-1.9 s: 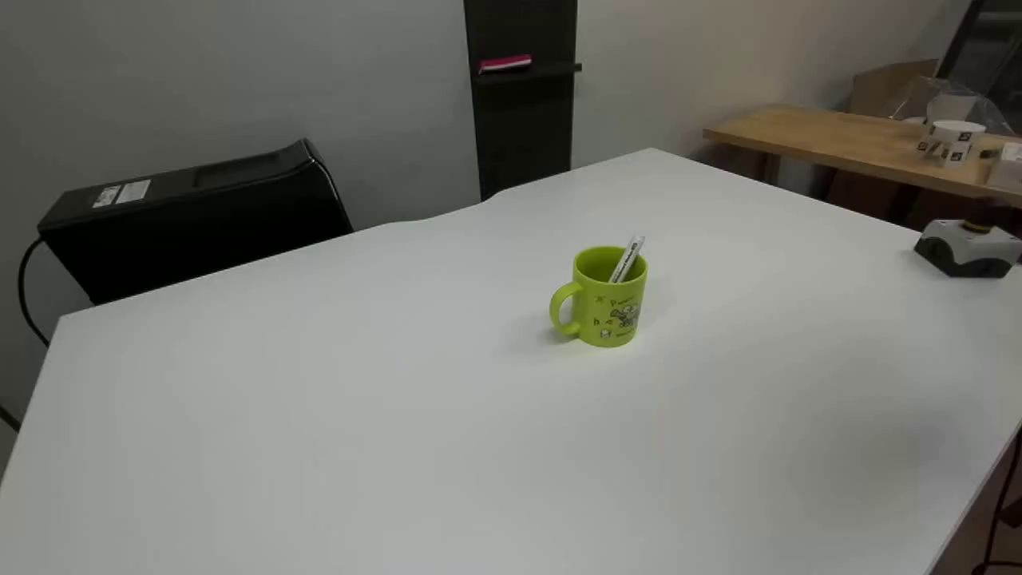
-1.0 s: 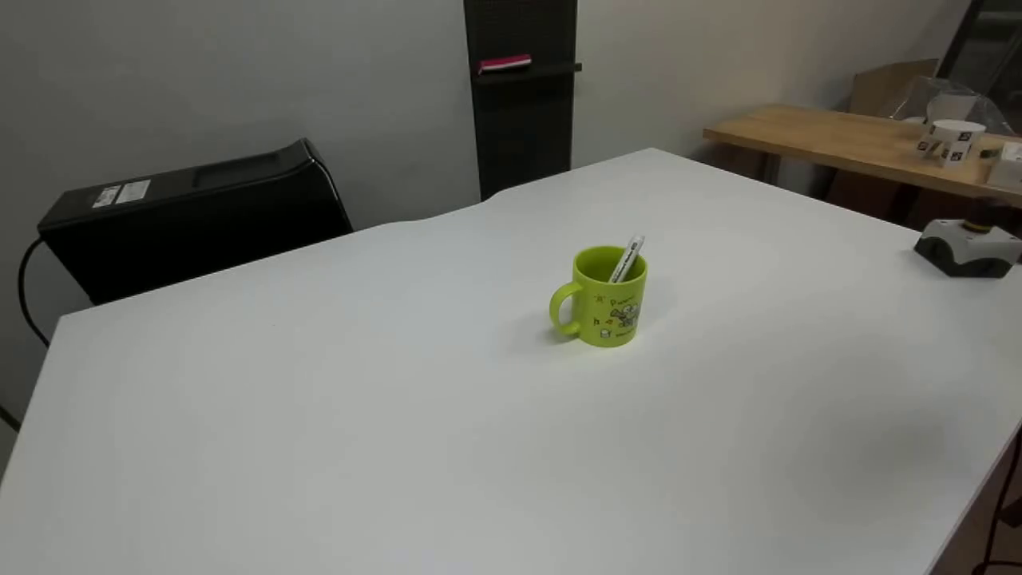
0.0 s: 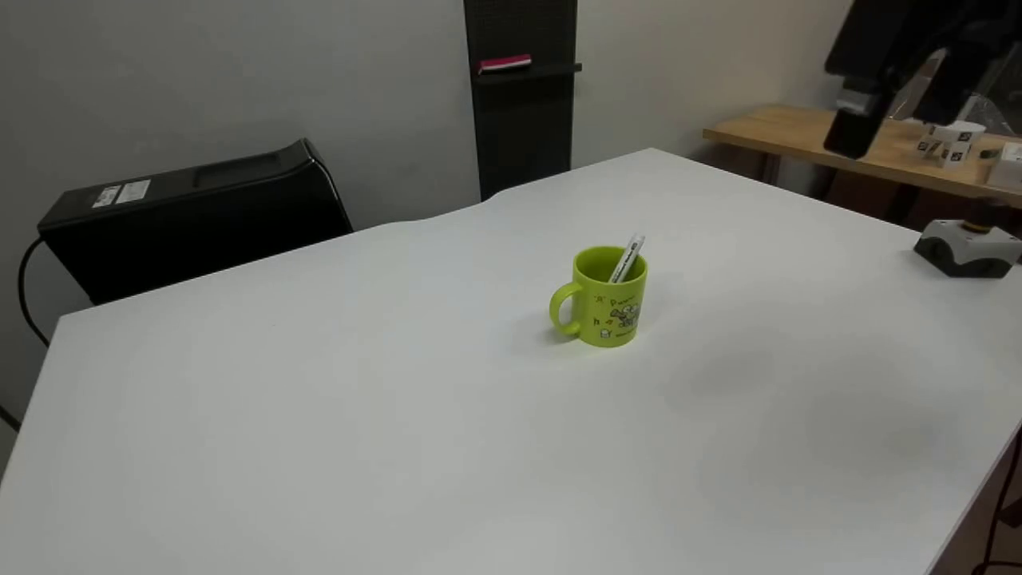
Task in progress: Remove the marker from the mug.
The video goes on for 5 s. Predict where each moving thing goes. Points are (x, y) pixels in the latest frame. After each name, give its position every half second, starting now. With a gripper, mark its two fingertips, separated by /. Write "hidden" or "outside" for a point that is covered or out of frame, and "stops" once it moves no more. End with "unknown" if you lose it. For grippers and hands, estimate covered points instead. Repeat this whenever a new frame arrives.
gripper: (930, 118)/(848, 148) (817, 117)/(737, 126) (744, 135)/(666, 136) (684, 178)/(609, 180) (689, 205)/(613, 210) (711, 212)/(635, 215) (705, 223)/(628, 216) (712, 226)/(637, 217) (713, 235)/(640, 227) (704, 248)/(632, 241) (698, 245)/(628, 239)

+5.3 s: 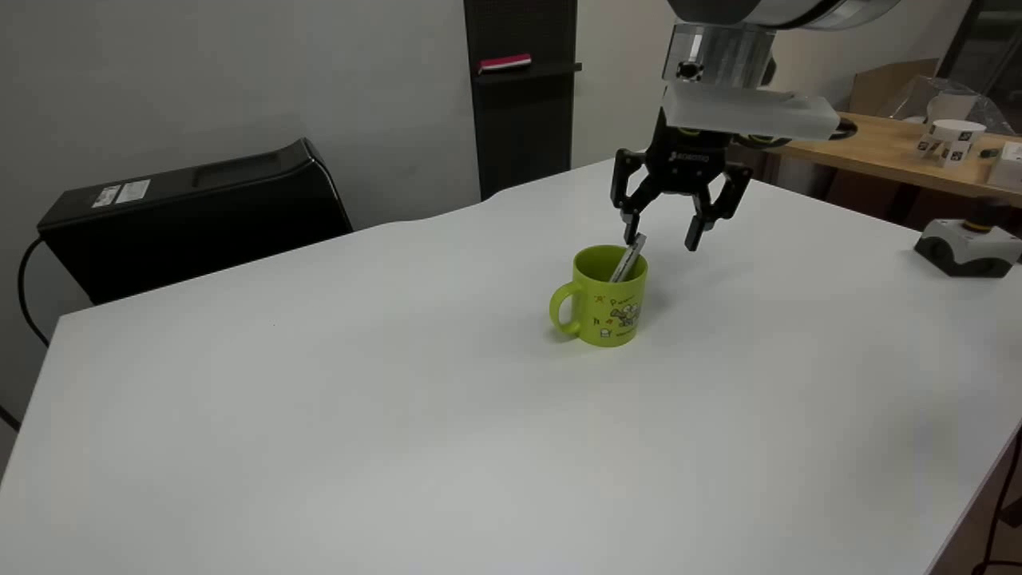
white marker with blue cap: (615, 281) (622, 279) (625, 278) (622, 279) (619, 279) (618, 280) (618, 280) (621, 279) (635, 278) (652, 276) (655, 268)
green mug: (604, 297) (609, 294) (610, 293) (607, 293) (603, 294) (602, 294) (602, 294) (606, 293) (619, 292) (636, 292) (636, 292)
gripper: (689, 247)/(632, 242) (669, 249)/(648, 248) (680, 261)/(669, 261) (699, 250)/(651, 255) (708, 237)/(638, 247) (715, 227)/(642, 238) (722, 228)/(646, 237) (721, 237)/(645, 244) (703, 245)/(657, 249) (693, 246)/(672, 247) (686, 228)/(669, 230)

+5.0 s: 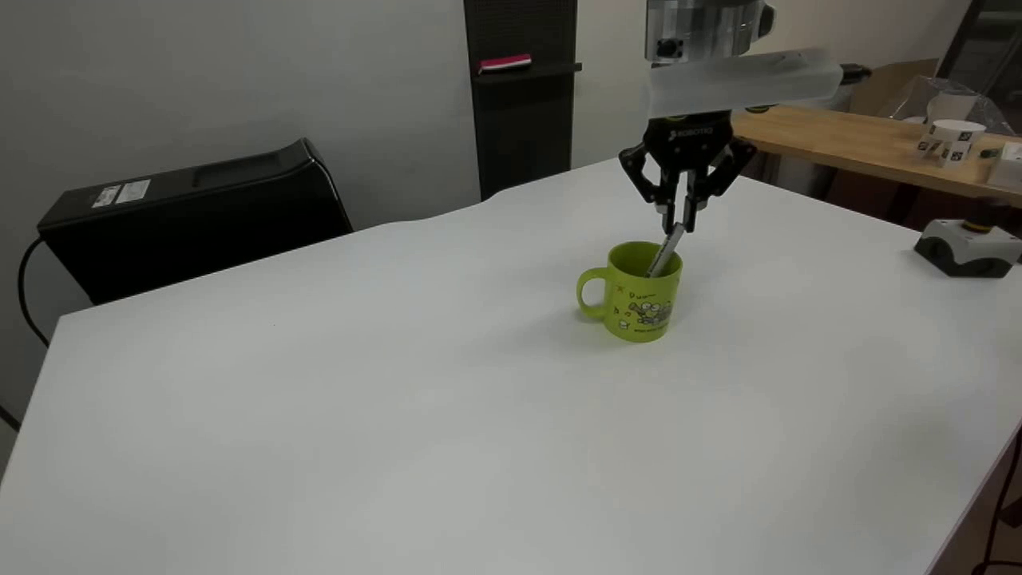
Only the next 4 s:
white marker with blue cap: (655, 268) (642, 236) (628, 204) (617, 188) (610, 236) (604, 283) (603, 326) (634, 380) (679, 457)
gripper: (686, 228)/(669, 230) (674, 181)/(661, 183) (658, 122)/(645, 123) (621, 141)/(608, 143) (600, 198)/(587, 201) (598, 244)/(584, 248) (604, 279)/(591, 283) (627, 275)/(578, 292) (646, 249)/(564, 277)

